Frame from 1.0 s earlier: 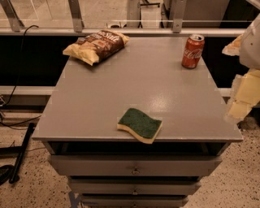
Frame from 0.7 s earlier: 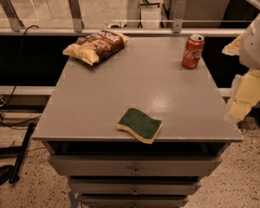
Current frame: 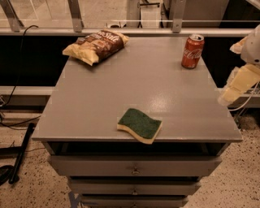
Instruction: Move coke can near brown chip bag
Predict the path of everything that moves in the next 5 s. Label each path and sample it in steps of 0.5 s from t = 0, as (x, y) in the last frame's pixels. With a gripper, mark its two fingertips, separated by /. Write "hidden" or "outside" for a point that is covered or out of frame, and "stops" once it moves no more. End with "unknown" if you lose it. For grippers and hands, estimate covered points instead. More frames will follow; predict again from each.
red coke can: (193, 52) (193, 52) (193, 52) (193, 52) (193, 52) (193, 52) (193, 52) (193, 51) (193, 50) (196, 44) (195, 45)
robot gripper with yellow fingers: (221, 102)/(231, 49) (219, 92)/(236, 45) (214, 86)/(239, 45) (209, 77)/(237, 43) (202, 67)/(230, 42) (193, 62)/(216, 41) (187, 58)/(204, 41) (184, 55)/(195, 42) (185, 52)/(191, 45) (188, 46)/(194, 38) (187, 46)/(193, 39)

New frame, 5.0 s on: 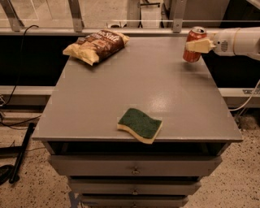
red coke can: (195, 45) (176, 41) (155, 37) (138, 37) (127, 41) (121, 44) (117, 45) (115, 47) stops
robot gripper with yellow fingers: (187, 46)/(193, 39) (169, 43)/(174, 35) (148, 39)/(153, 32) (131, 41)/(135, 33) (121, 45)/(123, 37) (115, 47)/(118, 39) (111, 48)/(114, 40) (109, 51)/(113, 39) (111, 56)/(117, 34) (127, 49)/(136, 27) (149, 41)/(164, 20)

